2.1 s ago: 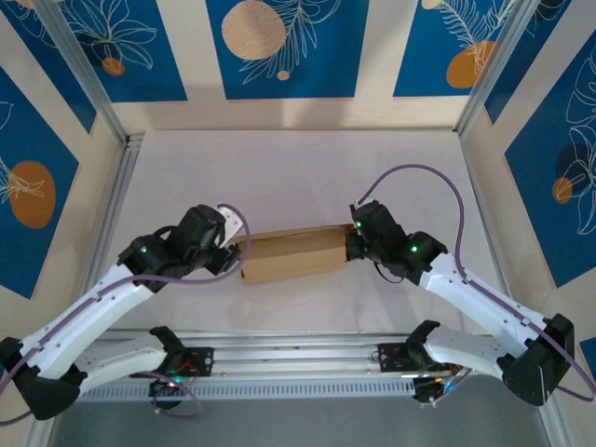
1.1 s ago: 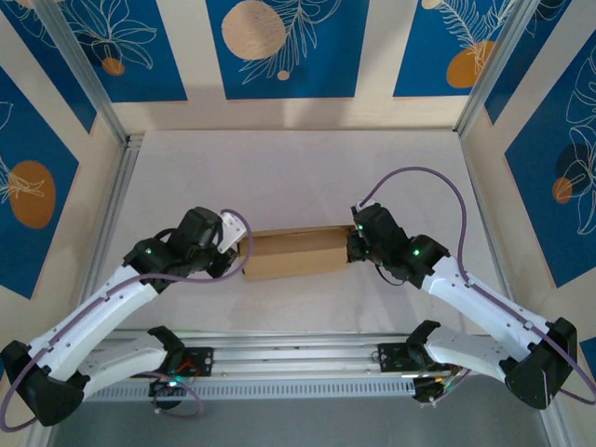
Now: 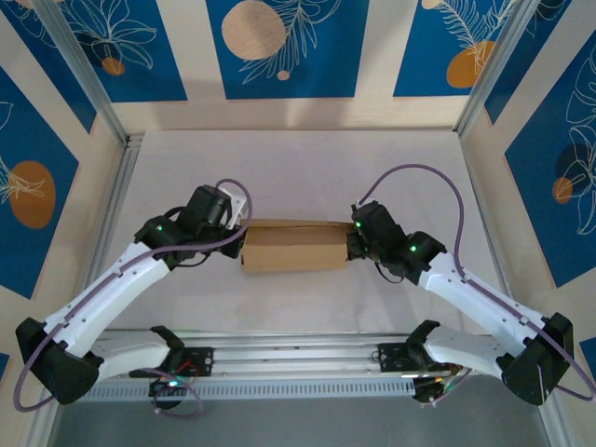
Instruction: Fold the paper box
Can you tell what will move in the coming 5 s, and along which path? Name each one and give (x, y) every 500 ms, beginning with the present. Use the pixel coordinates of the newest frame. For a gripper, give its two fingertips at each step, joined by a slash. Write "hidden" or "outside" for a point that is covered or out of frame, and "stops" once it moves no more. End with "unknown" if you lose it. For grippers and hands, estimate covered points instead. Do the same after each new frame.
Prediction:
robot's left gripper: (243, 236)/(243, 236) (244, 236)/(244, 236) (235, 242)/(235, 242) (234, 246)/(234, 246) (236, 246)/(236, 246) (235, 244)/(236, 244) (236, 243)/(236, 243) (236, 242)/(236, 242) (236, 242)/(236, 242) (229, 245)/(240, 247) (220, 239)/(240, 243)
robot's right gripper: (355, 236)/(356, 236) (355, 236)/(356, 236) (352, 237)/(353, 237) (351, 238)/(352, 238) (350, 237)/(351, 237) (342, 246)/(356, 243) (343, 236)/(355, 232) (310, 219)/(311, 219) (298, 226)/(299, 226) (296, 231)/(297, 231) (297, 230)/(297, 230)

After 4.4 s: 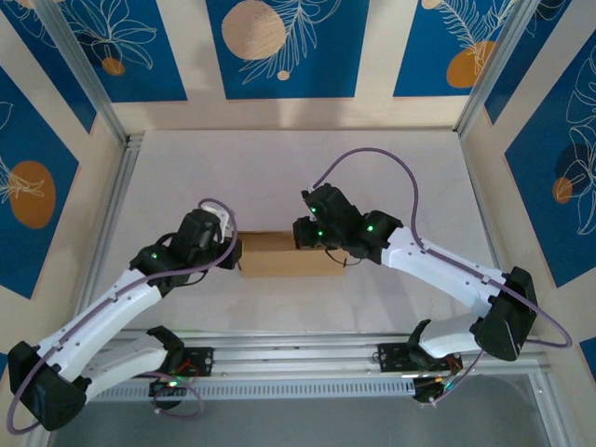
robot's left gripper: (232, 244)/(238, 245) (221, 245)/(241, 248) (220, 219)/(239, 221) (229, 235)/(242, 236) (230, 241)/(240, 240) (229, 242)/(238, 241) (229, 242)/(238, 241) (230, 243)/(237, 242) (220, 244)/(236, 241) (220, 242)/(232, 239) (230, 242)/(232, 241)
robot's right gripper: (297, 230)/(298, 230) (297, 230)/(297, 230) (297, 232)/(297, 232) (297, 237)/(297, 237) (298, 239)/(298, 239) (314, 229)/(323, 229) (340, 229)/(351, 231) (341, 236)/(345, 237) stops

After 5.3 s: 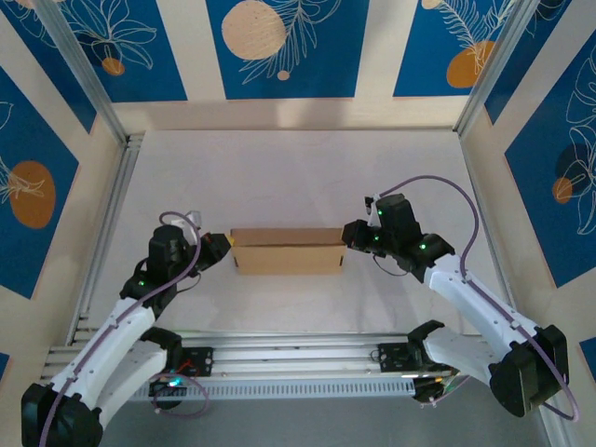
robot's right gripper: (343, 235)/(345, 235) (339, 232)/(346, 234) (346, 238)/(357, 243) (344, 241)/(351, 243) (344, 241)/(355, 244) (341, 244)/(348, 246) (335, 239)/(343, 241) (325, 222)/(330, 222) (274, 247)/(275, 247) stops

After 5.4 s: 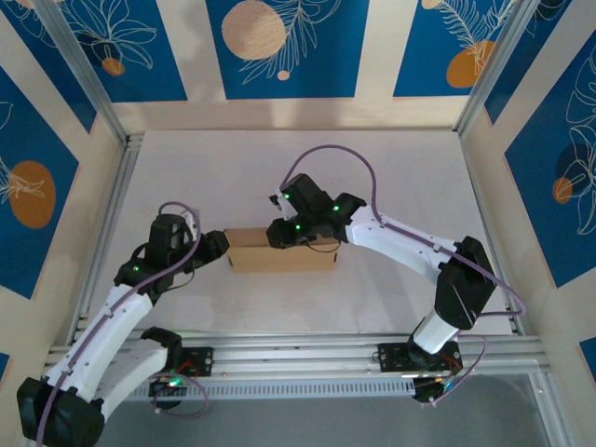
brown cardboard box: (283, 249) (284, 250) (285, 264) (285, 264) (286, 262) (295, 241) (300, 229) stops
robot's left gripper: (217, 246)/(227, 240) (214, 242)/(227, 236) (209, 237)/(223, 232) (217, 271)/(230, 264) (228, 278)/(240, 271) (244, 245)/(254, 240) (247, 226)/(262, 220) (188, 186)/(223, 184) (178, 223)/(212, 227) (177, 224)/(209, 226) (181, 209)/(212, 212)
robot's right gripper: (271, 240)/(277, 238) (279, 245)/(285, 243) (291, 283)/(296, 280) (316, 257)/(332, 255) (322, 254)/(338, 255) (334, 240)/(346, 244) (338, 227)/(355, 233) (334, 195)/(367, 186) (384, 216)/(416, 216) (376, 215)/(404, 213) (372, 206)/(401, 203)

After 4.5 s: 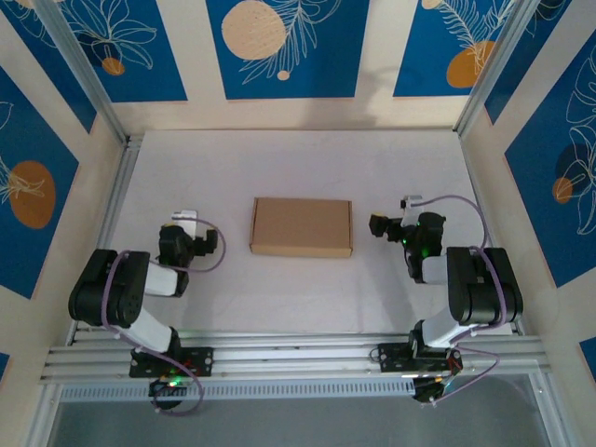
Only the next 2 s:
robot's left gripper: (178, 224)/(209, 226) (181, 209)/(212, 212) stops

